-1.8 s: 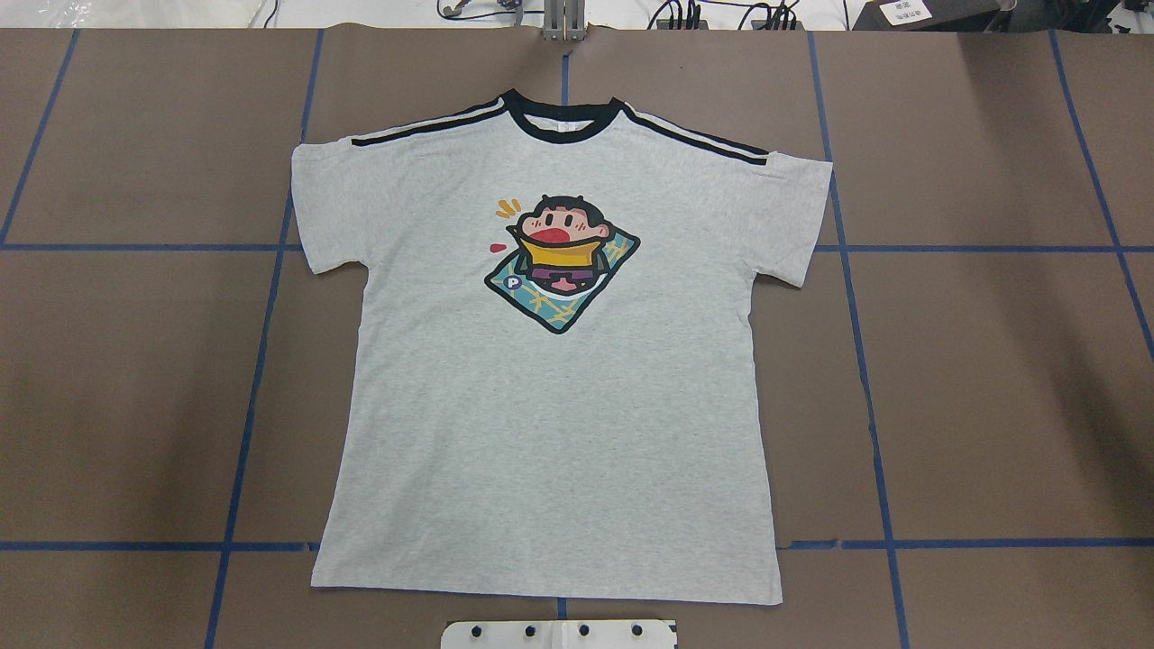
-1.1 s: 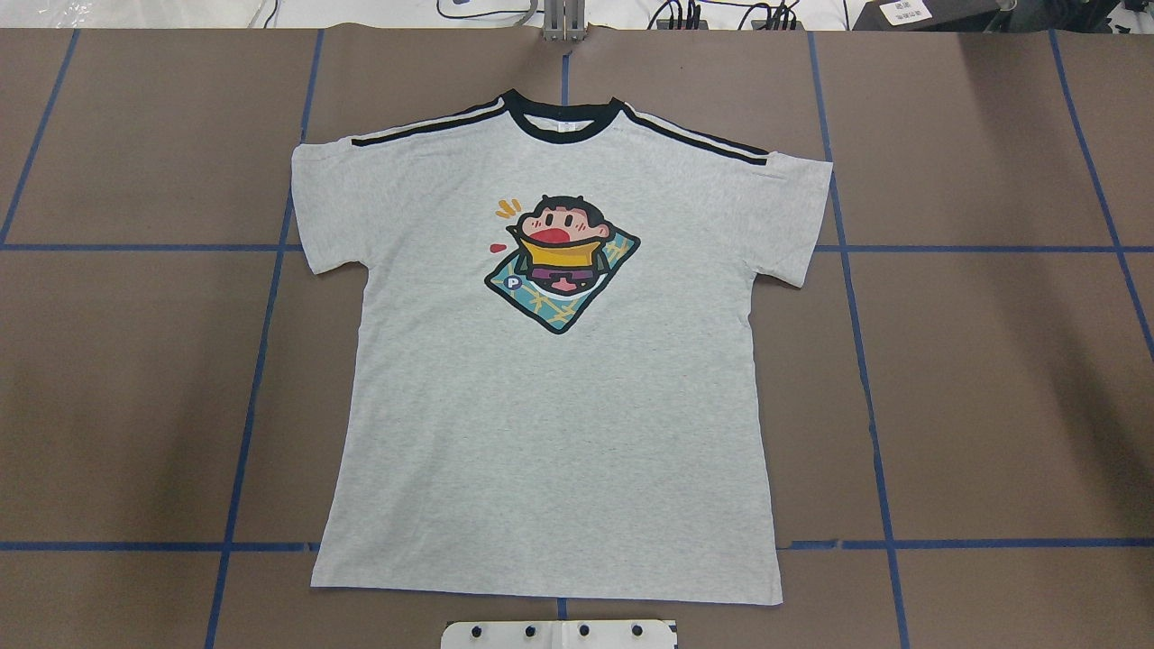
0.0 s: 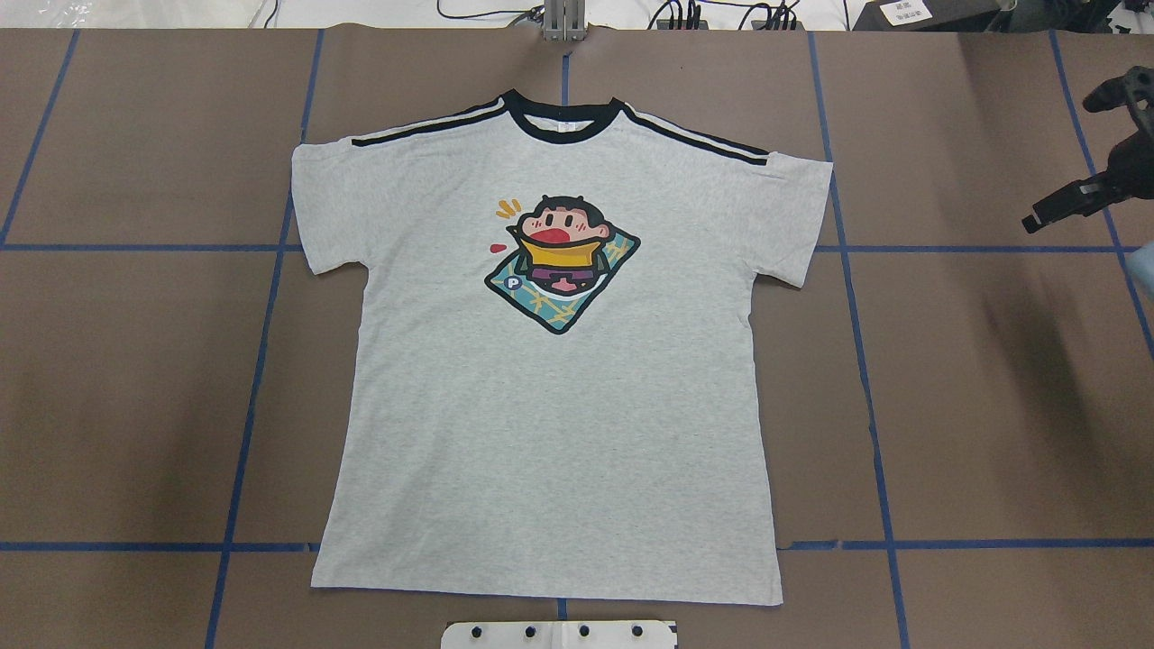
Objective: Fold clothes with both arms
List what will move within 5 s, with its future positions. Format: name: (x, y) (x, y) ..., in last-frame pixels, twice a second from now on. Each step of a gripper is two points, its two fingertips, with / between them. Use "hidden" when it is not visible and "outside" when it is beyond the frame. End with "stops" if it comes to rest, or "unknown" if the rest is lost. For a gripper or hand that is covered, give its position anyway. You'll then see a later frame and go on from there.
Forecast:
robot's right gripper: (1026, 226)/(1078, 211) (886, 166)/(939, 160) (837, 150)/(891, 153) (803, 152)/(855, 162) (792, 159)/(843, 169) (808, 165)/(817, 166) (785, 154)/(785, 154) (690, 152)/(690, 153) (666, 139)/(666, 140) (660, 127)/(670, 131) (629, 109)/(682, 131)

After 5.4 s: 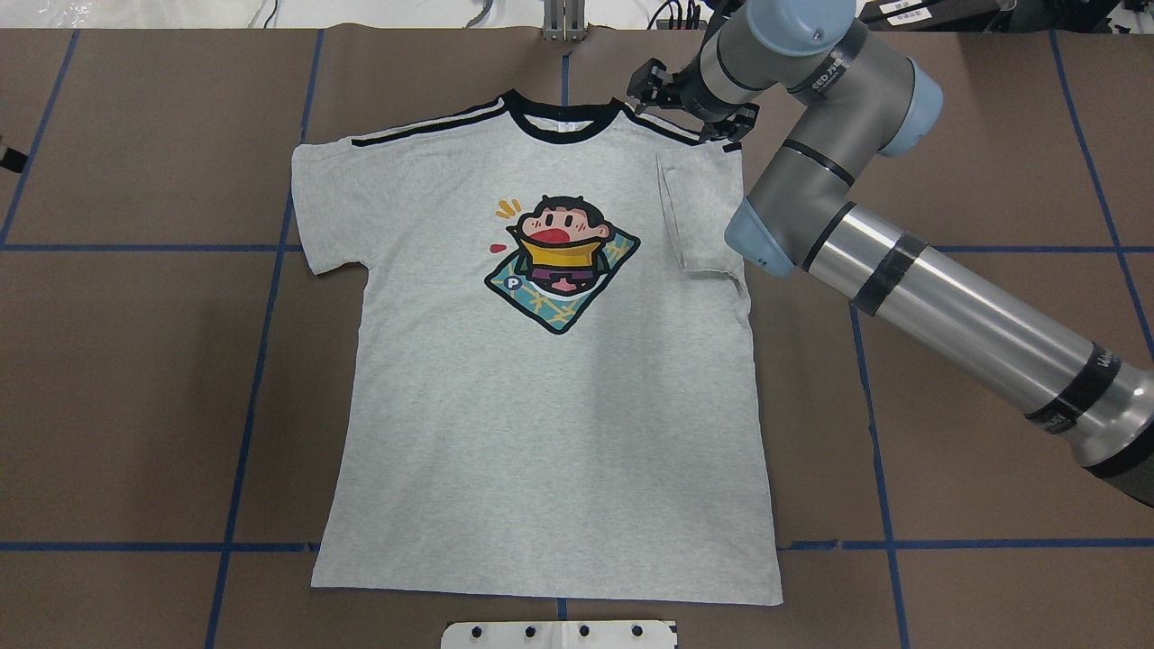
robot's left gripper: outside/(21, 167) (121, 138)/(173, 142) (218, 136)/(267, 137) (265, 143)/(296, 144) (287, 144)/(315, 146) (292, 149)/(310, 150) (309, 145)/(310, 145) (359, 128)/(359, 128) (442, 122)/(443, 122) (459, 129)/(460, 129) (440, 138)/(465, 136)
robot's right gripper: (641, 109)/(699, 134) (668, 113)/(726, 139) (693, 129)/(750, 155) (702, 136)/(760, 162) (711, 144)/(769, 167) (719, 134)/(778, 156) (720, 131)/(779, 152) (719, 128)/(778, 150) (721, 125)/(779, 148) (723, 118)/(781, 141) (710, 113)/(768, 142)

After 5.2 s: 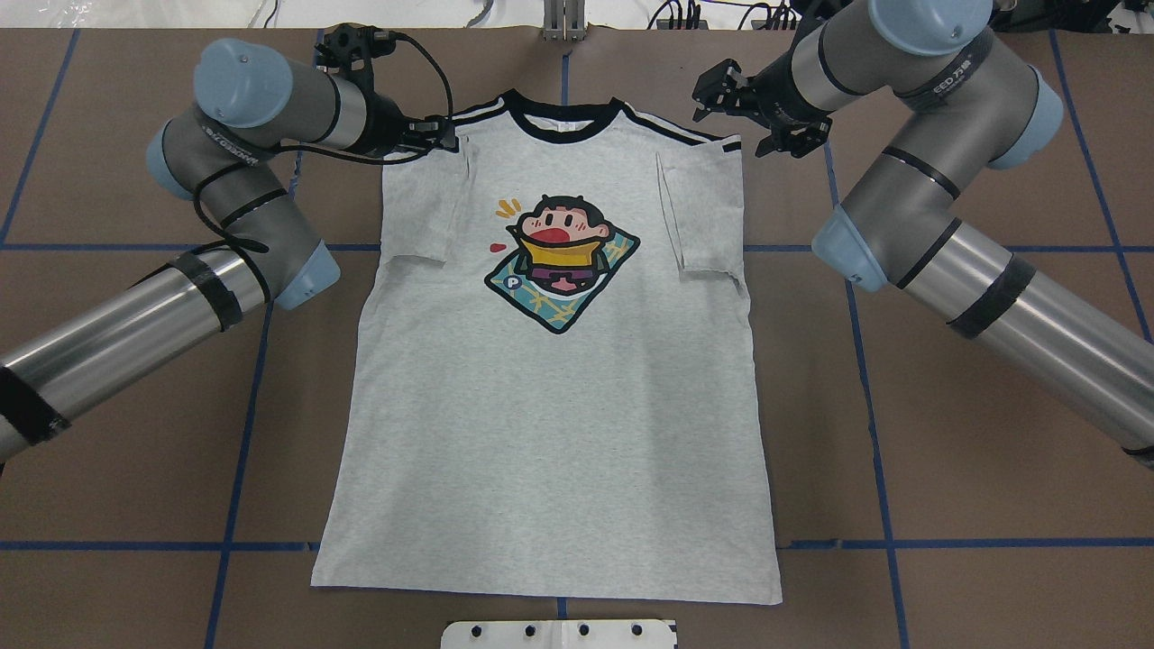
robot's left gripper: (429, 150)/(455, 148) (376, 193)/(412, 188) (342, 257)/(383, 238) (350, 335)/(394, 312) (353, 350)/(398, 329) (354, 351)/(399, 330) (355, 351)/(400, 330) (356, 351)/(401, 330) (357, 351)/(402, 330) (352, 355)/(397, 333) (331, 431)/(378, 408)
robot's right gripper: (697, 119)/(754, 152) (641, 227)/(703, 262) (667, 388)/(732, 431) (709, 502)/(767, 555) (738, 581)/(794, 637) (740, 582)/(794, 636) (746, 571)/(799, 624) (750, 571)/(790, 612) (760, 583)/(777, 601) (766, 586)/(768, 588) (767, 573)/(769, 575)

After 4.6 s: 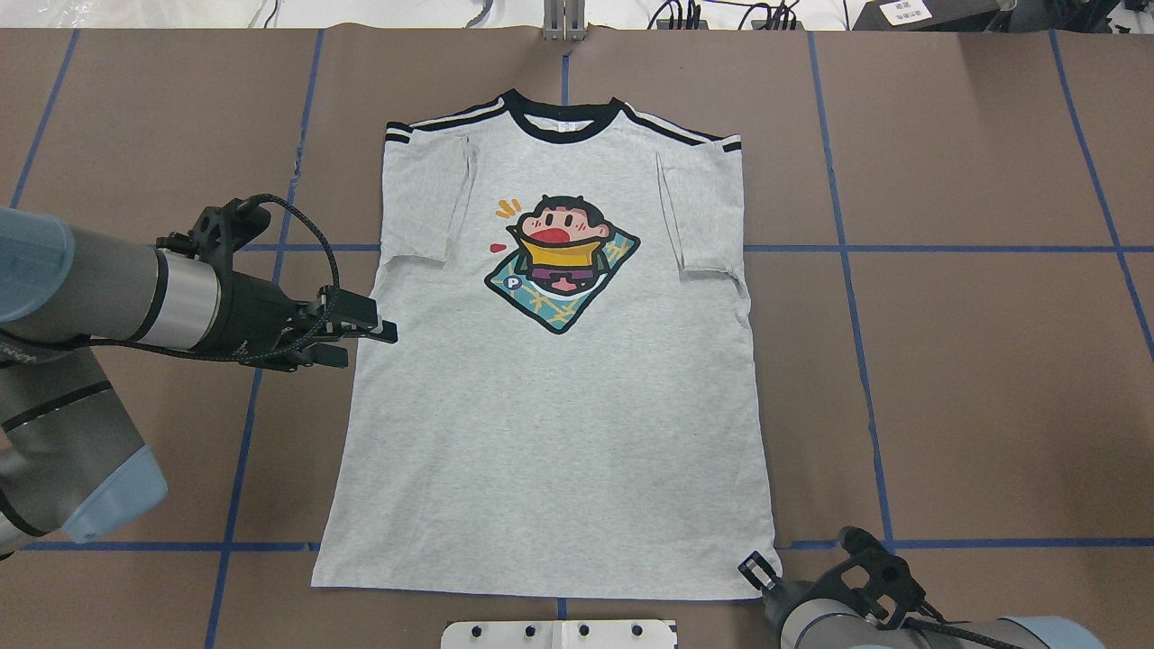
robot's left gripper: (350, 361)/(395, 339) (330, 453)/(378, 430) (315, 563)/(374, 539) (297, 582)/(357, 559) (296, 586)/(354, 564) (299, 588)/(350, 569) (308, 586)/(342, 573) (309, 585)/(336, 575) (319, 585)/(327, 582) (331, 601)/(333, 600) (334, 612)/(336, 611)
robot's right gripper: (766, 582)/(768, 584) (767, 573)/(769, 575) (766, 578)/(768, 580) (768, 582)/(769, 584) (769, 584)/(771, 586) (769, 585)/(771, 587) (768, 585)/(770, 587) (767, 584)/(769, 586) (768, 583)/(769, 585) (769, 587)/(771, 589) (802, 601)/(804, 603)

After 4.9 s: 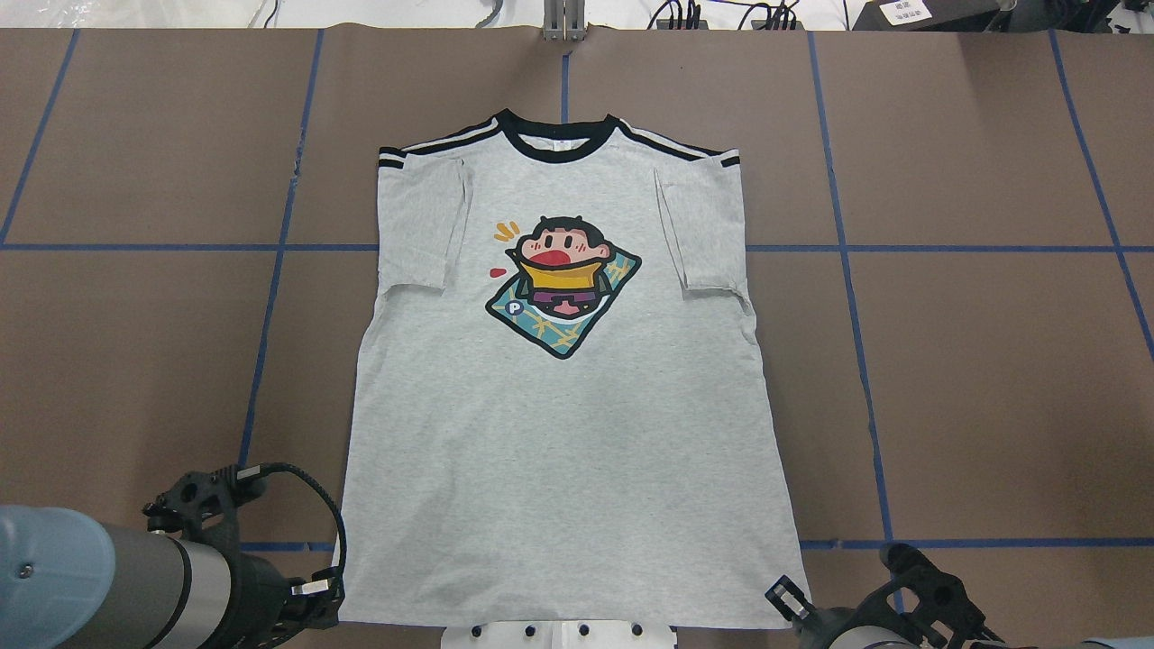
grey cartoon T-shirt: (564, 386) (564, 345) (563, 303) (562, 281) (561, 263) (561, 250) stops
robot's left gripper: (333, 614)/(335, 614) (341, 519)/(343, 518) (360, 360)/(362, 359) (356, 250)/(357, 250) (344, 192)/(346, 191) (363, 178)/(364, 178) (366, 168)/(367, 168) (359, 168)/(361, 168) (357, 170)/(361, 169) (349, 160)/(363, 155) (347, 152)/(363, 147)
robot's right gripper: (795, 610)/(797, 612) (798, 513)/(800, 515) (763, 366)/(765, 368) (762, 242)/(764, 243) (760, 177)/(761, 178) (753, 168)/(755, 169) (749, 165)/(751, 166) (746, 161)/(748, 162) (742, 157)/(747, 160) (719, 151)/(746, 169) (726, 243)/(761, 273)

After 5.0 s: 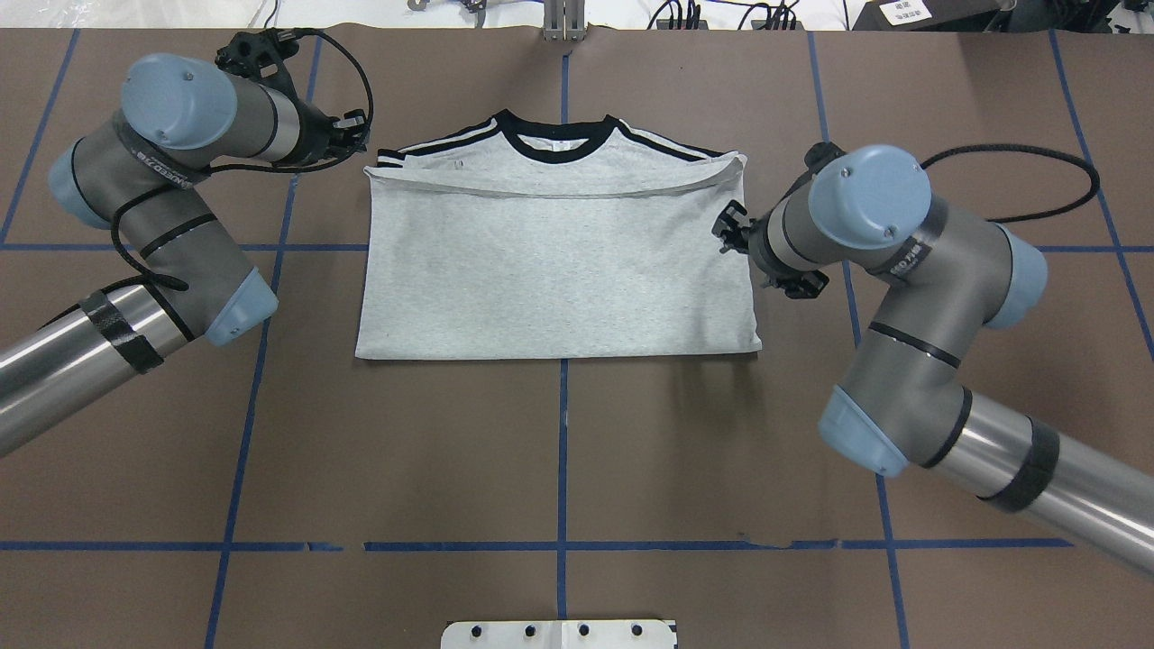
grey cartoon T-shirt: (557, 247) (557, 247) (557, 247) (557, 247) (564, 260) (614, 359) (667, 467) (674, 481) stops
robot's left gripper: (347, 152)/(363, 147) (349, 152)/(365, 146) (347, 152)/(364, 147) (348, 152)/(364, 146) (350, 150)/(367, 145) (374, 155)/(394, 147) (383, 227)/(429, 208) (391, 350)/(447, 314) (397, 432)/(453, 393) (402, 474)/(453, 442) (411, 486)/(449, 464)
robot's right gripper: (727, 247)/(762, 276) (741, 304)/(774, 340) (738, 315)/(766, 348) (746, 330)/(750, 334) (753, 349)/(754, 350) (764, 502)/(766, 504) outside (787, 629)/outside (747, 378)/(807, 424) (723, 283)/(779, 328) (721, 278)/(776, 322)

